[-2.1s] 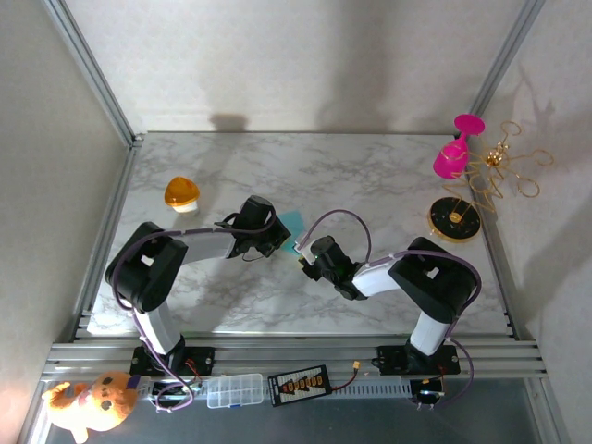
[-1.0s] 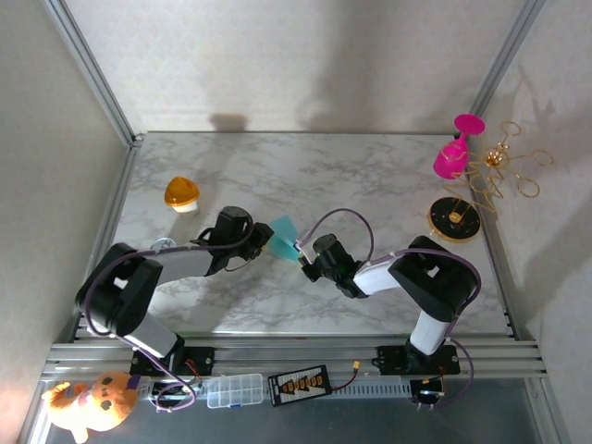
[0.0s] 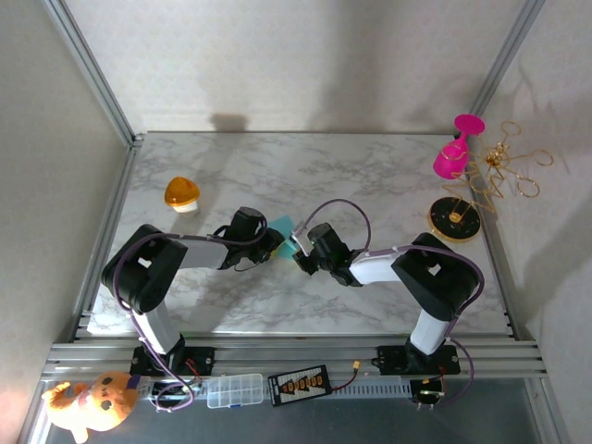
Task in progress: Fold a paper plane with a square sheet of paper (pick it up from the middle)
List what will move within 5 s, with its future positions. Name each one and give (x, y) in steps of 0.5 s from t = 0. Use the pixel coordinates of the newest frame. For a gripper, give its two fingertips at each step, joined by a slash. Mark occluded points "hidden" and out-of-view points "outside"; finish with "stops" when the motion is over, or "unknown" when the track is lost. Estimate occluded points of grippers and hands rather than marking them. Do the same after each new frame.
robot's left gripper: (277, 247)/(282, 242) (277, 247)/(282, 241) (277, 247)/(283, 241) (277, 247)/(282, 241) (273, 243)/(278, 238) (279, 241)/(284, 236) (279, 246)/(284, 241) (279, 247)/(285, 240) (278, 240)/(284, 234) (286, 235)/(288, 232) (290, 236)/(292, 233)

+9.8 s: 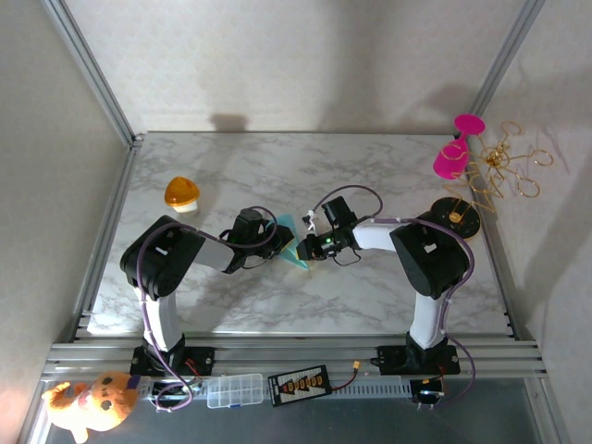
robot's left gripper: (292, 240)/(294, 237) (292, 240)/(295, 236) (288, 233)/(291, 229) (284, 231)/(286, 228) (284, 233)/(286, 231) (283, 234)/(285, 232) (283, 233)/(285, 232) (287, 238)/(288, 236) stops
robot's right gripper: (296, 258)/(298, 258) (296, 259)/(298, 259) (297, 259)/(299, 259) (298, 260)/(299, 260) (297, 260)/(299, 260) (290, 247)/(291, 247) (290, 252)/(291, 252) (291, 252)/(291, 252) (296, 255)/(297, 255) (299, 262)/(300, 262) (300, 257)/(301, 257)

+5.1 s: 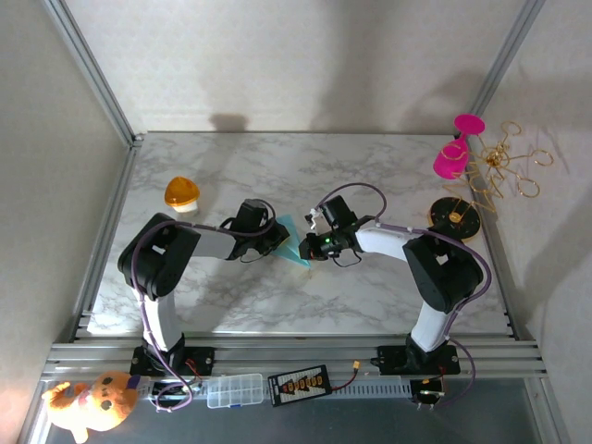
robot's left gripper: (286, 237)/(287, 236) (286, 237)/(288, 235) (286, 237)/(289, 235) (287, 237)/(289, 235) (286, 237)/(288, 236) (286, 237)/(288, 236) (287, 237)/(289, 235) (288, 235)/(291, 233) (295, 246)/(296, 246) (293, 244)/(294, 243) (278, 230)/(280, 230)

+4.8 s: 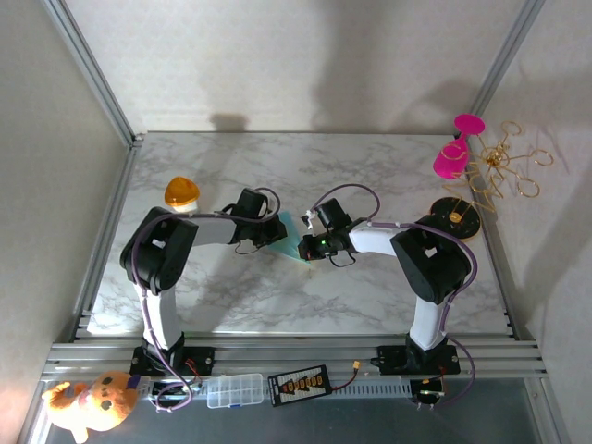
robot's left gripper: (283, 235)/(284, 235) (270, 222)/(272, 222) (247, 204)/(249, 203) (277, 219)/(279, 218) (279, 227)/(280, 226) (280, 226)/(280, 225) (279, 225)/(280, 224) (279, 224)/(282, 223) (266, 202)/(277, 194) (245, 231)/(260, 214) (244, 230)/(260, 210)
robot's right gripper: (302, 256)/(302, 256) (302, 257)/(302, 257) (302, 256)/(302, 256) (300, 257)/(301, 257) (296, 249)/(297, 249) (289, 243)/(289, 243) (298, 255)/(298, 255) (313, 262)/(314, 262) (305, 231)/(312, 233) (293, 226)/(299, 227) (291, 231)/(296, 231)

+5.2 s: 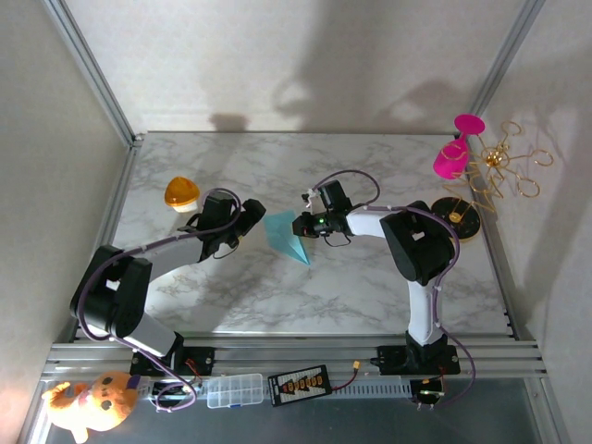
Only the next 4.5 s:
light blue folded paper: (285, 234) (289, 204) (282, 199) (280, 198) (279, 196) (278, 194) (263, 197) (253, 212) (258, 221) (263, 229)
robot's left gripper: (243, 230)/(260, 211) (250, 210)/(264, 194) (275, 199)/(281, 194) (283, 200)/(286, 197) (284, 193)/(285, 192) (284, 193)/(285, 193) (263, 192)/(265, 192) (255, 214)/(256, 215) (265, 220)/(275, 223) (301, 227)/(316, 225)
robot's right gripper: (292, 231)/(293, 231) (295, 201)/(295, 201) (292, 193)/(292, 193) (290, 191)/(290, 191) (291, 190)/(291, 190) (304, 187)/(307, 192) (330, 178)/(353, 182) (344, 181)/(371, 188) (351, 183)/(379, 193) (357, 186)/(385, 198)

